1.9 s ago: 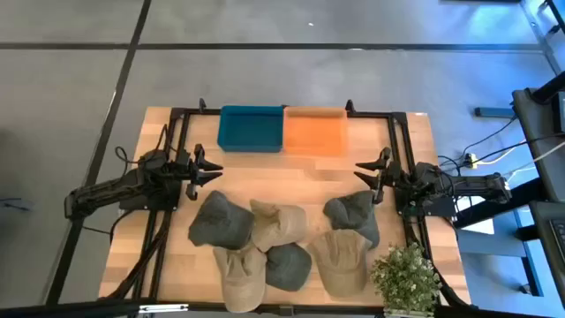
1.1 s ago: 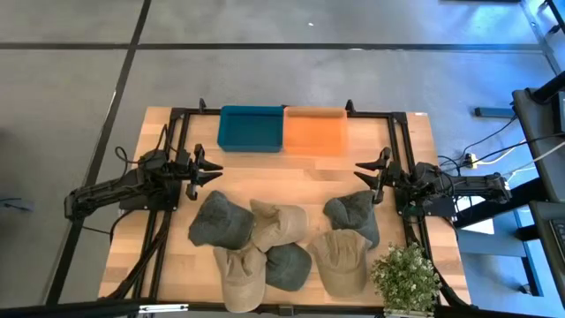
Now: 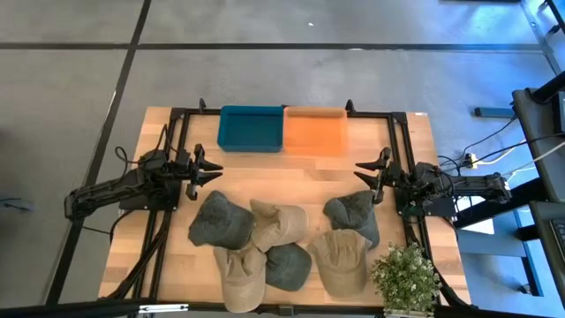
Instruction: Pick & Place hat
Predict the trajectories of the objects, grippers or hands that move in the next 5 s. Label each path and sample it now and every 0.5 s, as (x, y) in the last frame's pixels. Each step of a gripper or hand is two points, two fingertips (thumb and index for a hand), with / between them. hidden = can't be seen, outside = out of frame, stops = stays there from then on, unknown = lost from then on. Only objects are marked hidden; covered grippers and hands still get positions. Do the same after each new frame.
robot's right gripper: (354, 172)/(356, 165) (354, 172)/(356, 165) (354, 172)/(356, 165) (354, 172)/(356, 165) (354, 172)/(356, 165) (354, 173)/(355, 166) (355, 169)/(356, 163) (337, 175)/(339, 168) (332, 179)/(334, 168) (332, 180)/(335, 164) (332, 175)/(336, 159)

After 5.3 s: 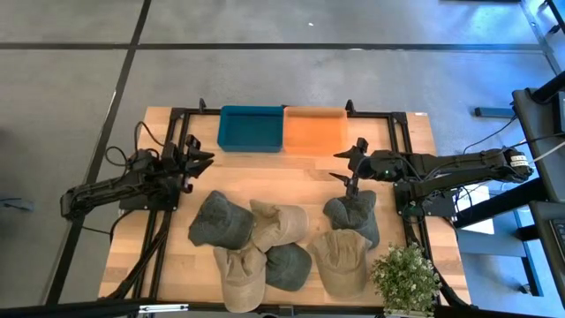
dark gray cap: (221, 222) (221, 222) (221, 222) (221, 222) (221, 222) (221, 222) (221, 222) (221, 222) (221, 222) (222, 222) (228, 207)
robot's left gripper: (214, 156)/(213, 160) (214, 157)/(214, 162) (215, 157)/(215, 163) (215, 156)/(214, 164) (215, 153)/(214, 165) (230, 163)/(231, 172) (204, 188)/(211, 196) (195, 216)/(206, 219) (197, 215)/(207, 217) (204, 216)/(208, 217) (210, 207)/(210, 207)

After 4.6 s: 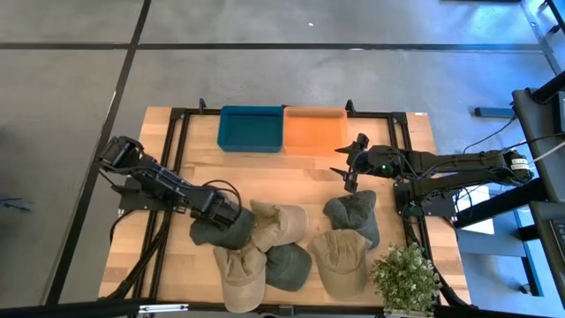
dark gray cap: (222, 223) (230, 203) (237, 184) (241, 161) (243, 134) (254, 115) (273, 112) (269, 116) (271, 121) stops
human hand: outside outside outside outside outside outside (184, 306)/(194, 301) (184, 285)/(198, 282) (209, 273)/(222, 271) (216, 275)/(227, 273) (215, 276)/(226, 275)
robot's left gripper: (205, 215)/(208, 216) (210, 204)/(210, 204) (223, 174)/(223, 174) (237, 128)/(237, 128) (224, 102)/(224, 102) (269, 98)/(269, 98) (277, 97)/(277, 97) (265, 101)/(265, 101) (279, 106)/(279, 106) (283, 105)/(282, 106) (283, 103)/(281, 106)

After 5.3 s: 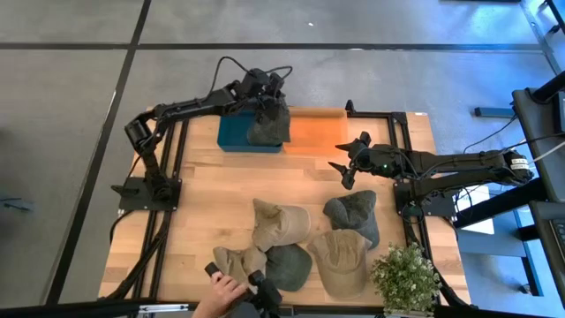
dark gray cap: (353, 218) (353, 218) (353, 218) (353, 218) (353, 218) (353, 218) (352, 213) (347, 203) (320, 193) (312, 187) (307, 171)
robot's left gripper: (285, 95)/(283, 101) (278, 108)/(280, 115) (285, 136)/(287, 142) (284, 144)/(285, 151) (283, 147)/(284, 153) (281, 150)/(282, 157) (281, 150)/(282, 156) (284, 147)/(285, 153) (291, 144)/(292, 150) (309, 154)/(309, 161) (305, 153)/(308, 160)
robot's right gripper: (329, 162)/(335, 147) (329, 162)/(335, 147) (330, 177)/(333, 161) (348, 190)/(350, 175) (352, 202)/(354, 187) (356, 201)/(357, 193) (353, 194)/(353, 193) (351, 178)/(351, 177) (326, 168)/(326, 168) (319, 166)/(319, 165) (316, 156)/(316, 156)

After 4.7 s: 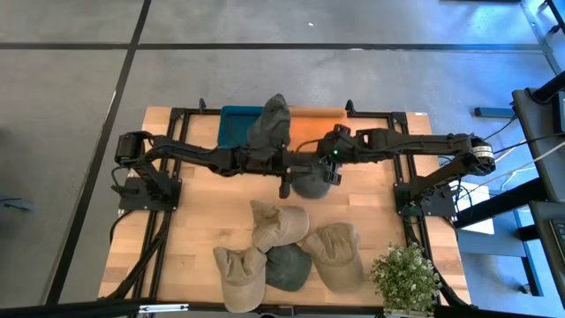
dark gray cap: (310, 174) (304, 168) (301, 165) (301, 163) (300, 163) (295, 162) (277, 146) (262, 129) (260, 124) stops
robot's left gripper: (311, 165)/(312, 172) (305, 152)/(308, 159) (307, 154)/(309, 160) (307, 154)/(309, 159) (307, 155)/(308, 156) (302, 156)/(302, 156) (273, 133)/(273, 133) (254, 110)/(254, 111) (262, 111)/(262, 111) (268, 108)/(268, 110) (268, 108)/(268, 112)
robot's right gripper: (322, 156)/(322, 156) (313, 161)/(313, 161) (310, 160)/(310, 160) (309, 161)/(309, 161) (308, 161)/(308, 160) (313, 165)/(314, 155) (332, 158)/(334, 144) (325, 162)/(327, 148) (320, 164)/(323, 151) stops

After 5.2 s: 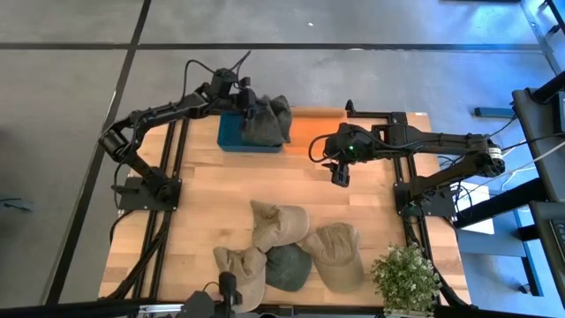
tan cap: (335, 255) (335, 255) (335, 255) (335, 255) (335, 255) (333, 244) (328, 216) (330, 151) (332, 119) (331, 124) (325, 130)
robot's left gripper: (267, 104)/(267, 111) (265, 96)/(266, 107) (269, 114)/(268, 125) (273, 127)/(274, 138) (272, 131)/(273, 142) (271, 132)/(272, 143) (271, 134)/(271, 145) (271, 135)/(271, 146) stops
robot's right gripper: (323, 165)/(325, 152) (325, 166)/(327, 153) (327, 196)/(325, 185) (332, 219)/(329, 209) (329, 230)/(326, 219) (329, 230)/(328, 226) (328, 216)/(328, 214) (340, 127)/(341, 125) (335, 103)/(337, 102) (330, 112)/(332, 111) (324, 114)/(326, 113)

